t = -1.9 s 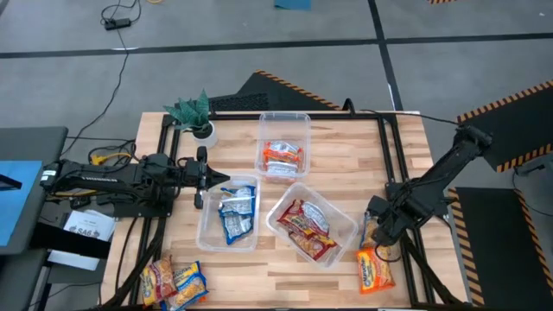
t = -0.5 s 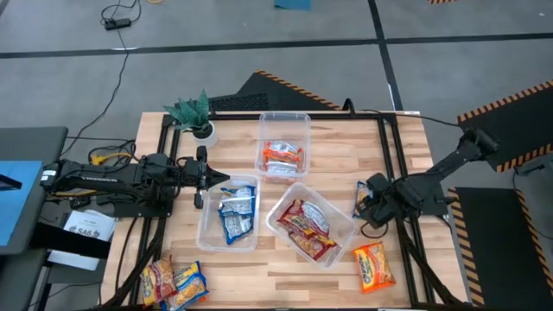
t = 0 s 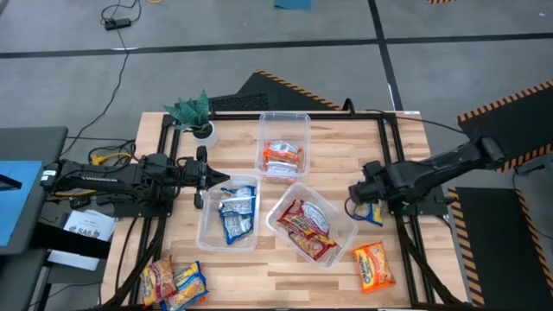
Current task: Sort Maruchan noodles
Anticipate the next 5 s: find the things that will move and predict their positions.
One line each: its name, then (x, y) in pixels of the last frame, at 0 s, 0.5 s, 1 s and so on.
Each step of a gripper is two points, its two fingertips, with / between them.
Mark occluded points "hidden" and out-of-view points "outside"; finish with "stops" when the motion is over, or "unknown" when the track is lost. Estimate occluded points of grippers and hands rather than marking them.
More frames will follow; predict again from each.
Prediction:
blue ramen packet: (370, 207) (370, 207) (373, 204) (370, 197) (359, 167) (312, 157) (260, 171) (232, 198) (230, 203) (229, 208) (228, 212)
robot's left gripper: (230, 177)/(230, 177) (230, 177)/(230, 177) (230, 177)/(230, 177) (230, 177)/(230, 177) (230, 177)/(230, 177) (229, 168)/(229, 168) stops
robot's right gripper: (363, 189)/(377, 186) (362, 200)/(374, 193) (361, 201)/(370, 195) (368, 191)/(368, 191) (358, 160)/(358, 160) (324, 135)/(324, 135) (263, 173)/(263, 173) (233, 195)/(233, 195) (236, 202)/(238, 194) (266, 191)/(271, 175) (307, 165)/(314, 152)

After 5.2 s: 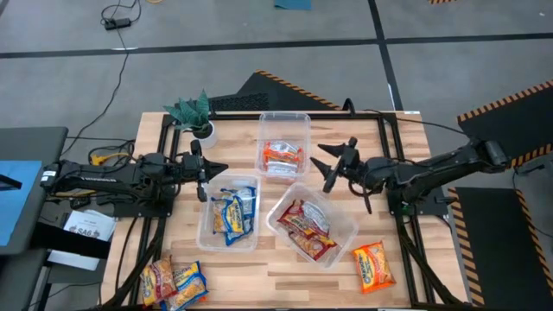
robot's right gripper: (310, 158)/(318, 145) (311, 157)/(319, 145) (311, 157)/(319, 145) (311, 157)/(319, 145) (310, 158)/(319, 145) (310, 160)/(318, 147) (317, 163)/(323, 153) (328, 174)/(328, 174) stops

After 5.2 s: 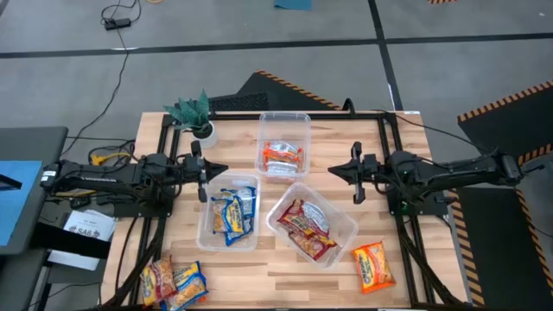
robot's left gripper: (228, 167)/(228, 167) (228, 165)/(228, 165) (224, 164)/(224, 164) (219, 164)/(219, 164) stops

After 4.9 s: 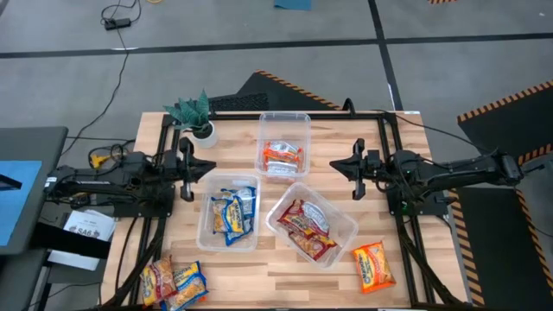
red ramen packet: (158, 281) (158, 281) (158, 281) hidden hidden hidden (158, 281) (158, 284) hidden hidden (179, 269)
robot's left gripper: (216, 164)/(216, 165) (227, 175)/(222, 193) (214, 223)/(208, 241) (178, 267)/(183, 284) (165, 275)/(172, 292) (166, 274)/(173, 291) (168, 272)/(175, 289) (164, 272)/(169, 286) (170, 267)/(170, 267) (176, 264)/(176, 264) (177, 272)/(177, 272)

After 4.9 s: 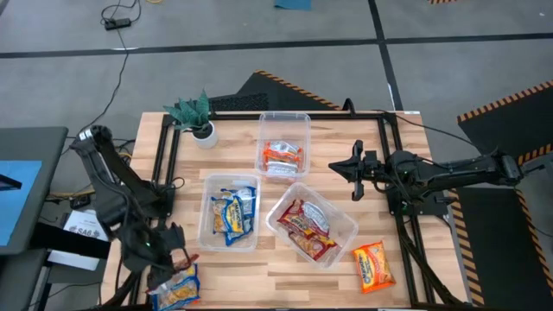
red ramen packet: (173, 274) (206, 249) (250, 239) (286, 230) (291, 226) stops
robot's left gripper: (175, 272)/(175, 272) (202, 249)/(202, 249) (253, 233)/(253, 233) (286, 226)/(286, 226) (299, 213)/(296, 218) (288, 205)/(278, 219) (256, 194)/(248, 209) (226, 182)/(222, 197) (221, 178)/(218, 193) stops

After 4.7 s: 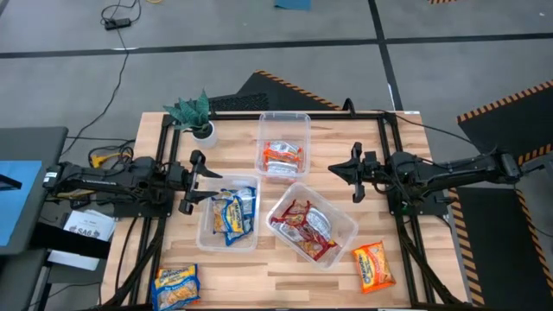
orange ramen packet: (373, 267) (373, 267) (373, 267) (373, 267) (373, 267) (373, 267) (373, 267) (374, 267) (373, 270) (372, 278) (370, 286)
robot's right gripper: (329, 168)/(329, 166) (329, 168)/(329, 166) (330, 165)/(330, 164) (331, 161)/(331, 156) (351, 207)/(350, 196) (379, 245)/(387, 235) (386, 267)/(398, 257) (374, 266)/(384, 254) (372, 266)/(380, 253) (377, 261)/(378, 259) (376, 268)/(376, 268)

